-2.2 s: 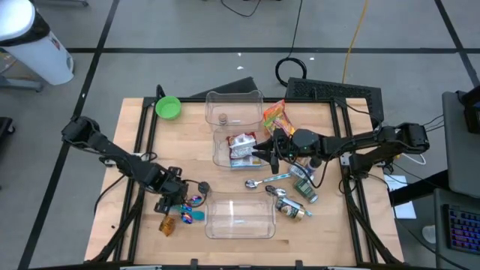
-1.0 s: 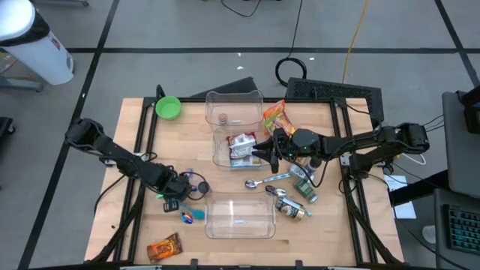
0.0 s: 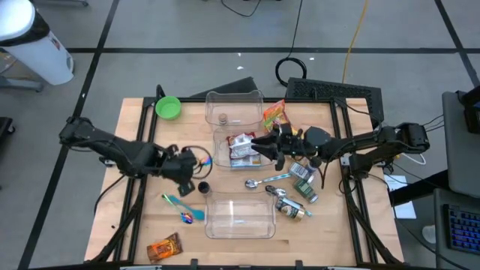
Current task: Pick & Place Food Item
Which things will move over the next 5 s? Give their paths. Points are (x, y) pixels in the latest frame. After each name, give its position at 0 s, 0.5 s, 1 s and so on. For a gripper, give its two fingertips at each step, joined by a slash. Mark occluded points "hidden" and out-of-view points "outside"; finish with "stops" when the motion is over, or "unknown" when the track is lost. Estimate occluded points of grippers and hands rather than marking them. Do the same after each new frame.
large iridescent spoon: (195, 165) (227, 139) (239, 138) (247, 142) (254, 147) (259, 147) (262, 147) (266, 148) (269, 160) (253, 179) (235, 194)
robot's left gripper: (192, 171)/(192, 171) (233, 135)/(233, 135) (255, 148)/(255, 149) (258, 147)/(258, 148) (259, 147)/(259, 147) (259, 145)/(259, 148) (259, 145)/(259, 150) (250, 135)/(250, 143) (210, 121)/(210, 129) (185, 119)/(187, 127) (191, 129)/(193, 137)
robot's right gripper: (251, 146)/(251, 141) (251, 160)/(250, 154) (251, 157)/(250, 151) (251, 160)/(250, 154) (251, 161)/(250, 156) (251, 160)/(250, 158) (252, 160)/(251, 159) (266, 155)/(266, 153) (270, 171)/(270, 169) (259, 188)/(258, 187) (243, 196)/(243, 194)

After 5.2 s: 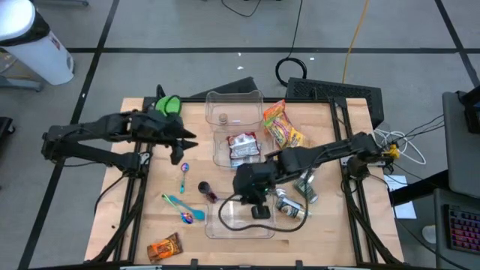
large iridescent spoon: (227, 200) (228, 196) (232, 200) (236, 203) (237, 202) (238, 202) (238, 204) stops
robot's left gripper: (197, 137)/(199, 145) (214, 147)/(214, 154) (215, 141)/(216, 147) (215, 144)/(215, 150) (215, 144)/(215, 150) (215, 144)/(215, 150) (216, 149)/(214, 154) (201, 159)/(199, 164) (181, 170)/(186, 172) (174, 172)/(181, 174) (183, 175)/(189, 176)
robot's right gripper: (243, 204)/(242, 202) (244, 195)/(244, 194) (247, 206)/(247, 204) (253, 206)/(253, 205) (253, 209)/(253, 207) (252, 210)/(252, 207) (249, 210)/(250, 205) (237, 197)/(237, 189) (252, 204)/(253, 196) (268, 204)/(266, 199) (265, 192)/(263, 187)

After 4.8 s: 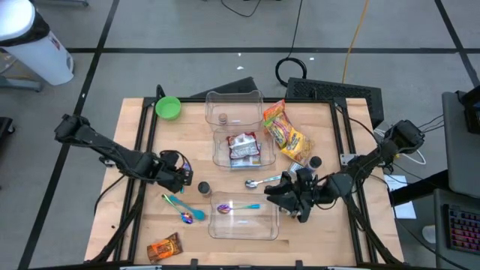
small iridescent spoon: (184, 177) (184, 177) (184, 177) (184, 177) (184, 177) (184, 177) (183, 177) (183, 177) (183, 174) (183, 170) (193, 148)
robot's left gripper: (178, 173)/(185, 175) (185, 174)/(191, 177) (172, 174)/(179, 175) (183, 177)/(190, 178) (187, 178)/(194, 179) (182, 174)/(189, 175) (175, 172)/(182, 173) (177, 175)/(184, 177) (181, 177)/(185, 177) (183, 172)/(184, 172) (194, 149)/(194, 149)
robot's right gripper: (267, 197)/(265, 192) (262, 184)/(260, 180) (256, 166)/(255, 161) (252, 162)/(253, 158) (252, 164)/(252, 160) (248, 166)/(248, 162) (248, 163)/(247, 159) (248, 164)/(247, 160) (248, 164)/(247, 160) (248, 167)/(248, 162) (252, 161)/(250, 156)

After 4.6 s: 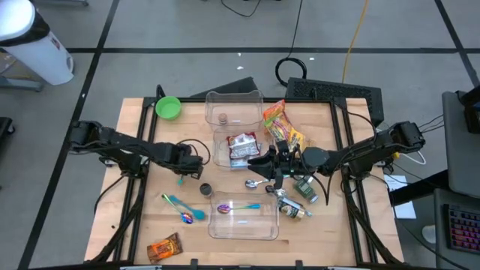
small iridescent spoon: (183, 169) (196, 143) (217, 136) (224, 146) (232, 156) (234, 160) (241, 161) (250, 171) (245, 192) (239, 207) (236, 208)
robot's left gripper: (183, 170)/(183, 170) (199, 143)/(199, 143) (219, 135)/(219, 135) (233, 153)/(233, 153) (237, 160)/(237, 160) (237, 160)/(237, 160) (236, 155)/(235, 157) (218, 144)/(212, 152) (194, 134)/(189, 143) (200, 141)/(196, 149) (204, 145)/(201, 153)
robot's right gripper: (248, 167)/(248, 162) (251, 162)/(249, 156) (237, 167)/(237, 156) (232, 168)/(233, 157) (228, 173)/(228, 164) (229, 174)/(229, 173) (232, 175)/(232, 175) (251, 177)/(251, 177) (248, 205)/(248, 205) (238, 212)/(238, 212) (233, 213)/(233, 213)

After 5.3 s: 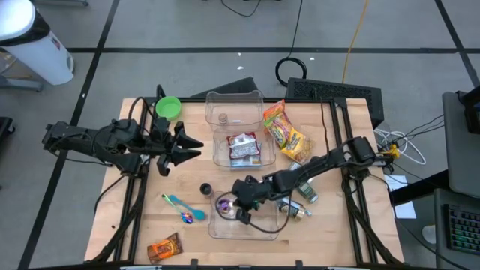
small iridescent spoon: (235, 204) (238, 206) (238, 206) (239, 210) (240, 217) stops
robot's left gripper: (204, 145)/(201, 153) (204, 144)/(202, 152) (214, 148)/(212, 155) (214, 146)/(212, 154) (205, 148)/(201, 156) (199, 172)/(199, 179) (201, 181)/(202, 189) (200, 176)/(202, 185) (205, 179)/(206, 192) (207, 181)/(206, 195) (208, 184)/(207, 197)
robot's right gripper: (234, 205)/(234, 205) (237, 206)/(237, 206) (235, 207)/(235, 207) (235, 210)/(236, 207) (230, 193)/(231, 187) (248, 182)/(249, 176) (245, 184)/(246, 177) (242, 175)/(245, 164) (246, 172)/(249, 161) (246, 178)/(249, 168) (247, 179)/(249, 170)

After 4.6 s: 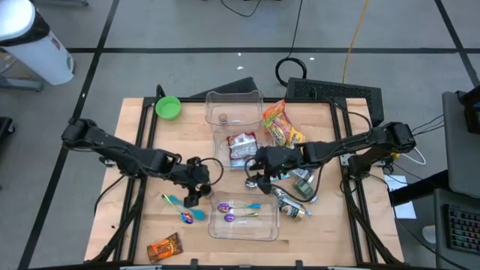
black-capped spice jar: (206, 191) (206, 191) (206, 191) (206, 186) (207, 164) (207, 142) (208, 124) hidden hidden (218, 98) (218, 105)
robot's left gripper: (207, 182)/(207, 196) (208, 184)/(207, 198) (209, 185)/(209, 196) (200, 181)/(201, 191) (184, 164)/(187, 173) (178, 126)/(182, 137) (209, 107)/(212, 118) (218, 87)/(222, 95) (220, 80)/(225, 88) (220, 88)/(225, 95) (219, 95)/(225, 101)
robot's right gripper: (246, 179)/(249, 170) (247, 179)/(249, 170) (247, 179)/(249, 170) (247, 179)/(249, 170) (247, 179)/(250, 171) (247, 180)/(249, 173) (247, 182)/(249, 174) (249, 174)/(250, 166) (252, 153)/(254, 145) stops

